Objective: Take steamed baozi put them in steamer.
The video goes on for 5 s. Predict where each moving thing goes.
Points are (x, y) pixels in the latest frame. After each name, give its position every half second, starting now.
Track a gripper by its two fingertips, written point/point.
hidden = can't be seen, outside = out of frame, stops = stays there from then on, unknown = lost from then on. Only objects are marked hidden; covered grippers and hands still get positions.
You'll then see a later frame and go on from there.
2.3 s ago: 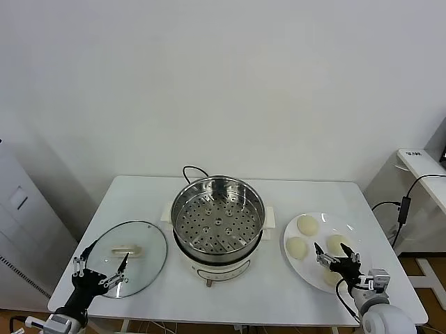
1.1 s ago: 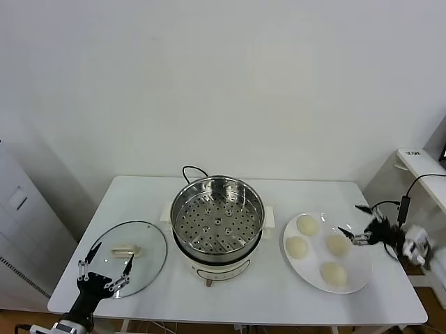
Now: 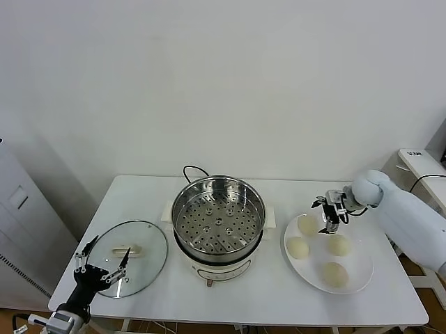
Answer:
white steamed baozi: (307, 225) (307, 225) (308, 223) (303, 213) (266, 184) (247, 185) (233, 194) (219, 203) stops
robot's left gripper: (100, 237)/(130, 248) (101, 236)/(131, 247) (102, 237)/(132, 248) (99, 235)/(130, 246) (94, 232)/(126, 243) (91, 232)/(123, 243) (86, 233)/(118, 244) (86, 232)/(119, 243) (90, 230)/(123, 240) (94, 231)/(126, 242) (94, 234)/(126, 245)
robot's right gripper: (310, 208)/(315, 231) (306, 212)/(311, 232) (309, 216)/(312, 230) (303, 194)/(307, 206) (252, 172)/(261, 182) (221, 196)/(234, 201) (207, 202)/(224, 204) (201, 179)/(225, 189) (276, 167)/(288, 189) (307, 215)/(316, 239) (303, 233)/(311, 258)

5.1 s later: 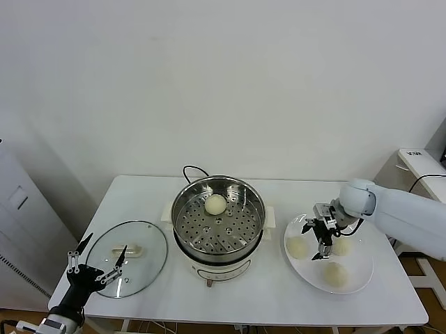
white steamed baozi: (298, 247) (298, 242) (299, 237) (267, 211) (224, 204) (197, 219) (190, 222) stops
robot's left gripper: (94, 234)/(126, 246) (95, 235)/(127, 247) (96, 233)/(128, 245) (101, 229)/(133, 241) (98, 228)/(130, 240) (100, 228)/(132, 239) (101, 228)/(133, 240) (104, 226)/(136, 238) (107, 225)/(138, 237) (107, 227)/(138, 239) (105, 229)/(137, 240)
robot's right gripper: (301, 234)/(309, 259) (295, 235)/(301, 258) (296, 231)/(300, 247) (268, 187)/(272, 203) (214, 205)/(216, 222) (194, 217)/(194, 235) (193, 205)/(192, 231) (254, 177)/(258, 202) (323, 214)/(334, 240) (332, 250)/(346, 277) (329, 259)/(342, 285)

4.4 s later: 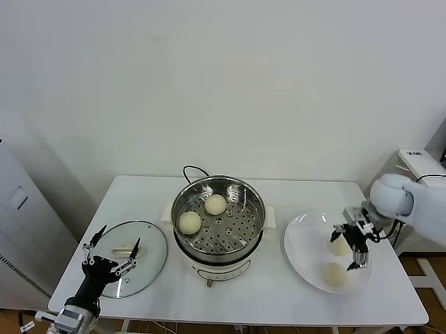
white steamed baozi: (334, 274) (334, 274) (303, 249) (272, 224) (241, 199) (230, 223) (221, 241) stops
robot's left gripper: (107, 227)/(139, 238) (105, 229)/(137, 241) (104, 229)/(136, 241) (102, 226)/(135, 237) (97, 226)/(130, 237) (96, 227)/(129, 237) (96, 228)/(129, 239) (100, 227)/(132, 238) (106, 223)/(138, 235) (106, 226)/(138, 238) (105, 228)/(137, 239)
robot's right gripper: (332, 245)/(345, 272) (330, 258)/(343, 285) (330, 262)/(338, 279) (296, 203)/(302, 218) (231, 198)/(244, 210) (214, 237)/(231, 240) (204, 237)/(232, 239) (240, 183)/(260, 203) (320, 196)/(331, 220) (338, 225)/(346, 250) (337, 235)/(344, 256)

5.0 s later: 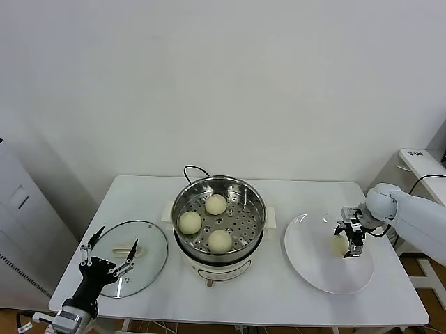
white steamed baozi: (340, 245) (335, 235) (272, 177) (240, 206) (241, 210) (242, 213) (242, 217) stops
robot's left gripper: (105, 228)/(137, 239) (104, 227)/(136, 238) (102, 224)/(135, 235) (98, 225)/(131, 236) (96, 226)/(129, 237) (100, 226)/(132, 237) (104, 220)/(137, 231) (109, 218)/(142, 231) (108, 227)/(137, 242) (103, 246)/(121, 263) (112, 241)/(121, 257)
robot's right gripper: (337, 235)/(344, 256) (331, 227)/(334, 239) (267, 175)/(269, 187) (241, 204)/(242, 217) (245, 212)/(247, 225) (241, 193)/(241, 218) (250, 143)/(238, 164) (303, 147)/(281, 153) (351, 200)/(326, 199) (376, 242)/(347, 238) (388, 257)/(357, 252)

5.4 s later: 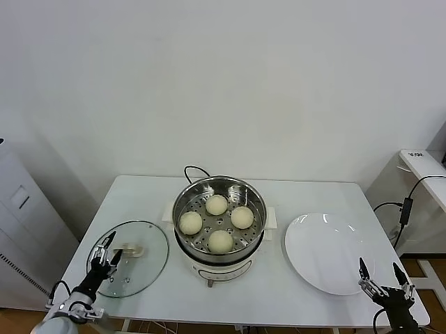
glass lid with white handle: (127, 259) (127, 258) (127, 256) (132, 241) (138, 222) (154, 211) (183, 212) (213, 213) (219, 214) stops
robot's left gripper: (116, 233)/(123, 250) (121, 228)/(127, 243) (125, 233)/(127, 238) (112, 227)/(113, 228) (89, 190)/(90, 192) (162, 190)/(163, 192) (203, 193)/(204, 194) (215, 190)/(215, 191) (214, 191)/(214, 193) (205, 187)/(210, 202) (191, 179)/(210, 201)
robot's right gripper: (393, 264)/(361, 258) (397, 270)/(365, 263) (401, 273)/(368, 266) (403, 270)/(369, 263) (403, 264)/(371, 258) (412, 270)/(378, 264) (414, 277)/(380, 271) (419, 282)/(384, 276) (419, 281)/(383, 275) (407, 277)/(374, 272) (388, 253)/(357, 250)

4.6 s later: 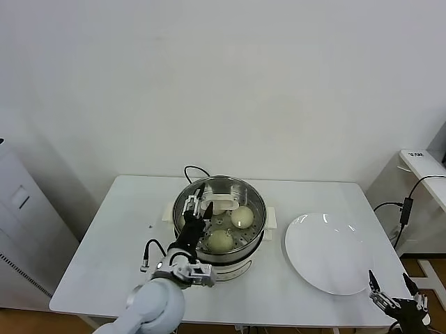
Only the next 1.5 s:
robot's left gripper: (203, 186)/(211, 203) (184, 175)/(205, 197) (140, 184)/(170, 198) (116, 211)/(147, 220)
robot's right gripper: (404, 275)/(371, 271) (384, 245)/(353, 242) (360, 230)/(331, 229) (349, 234)/(320, 232)

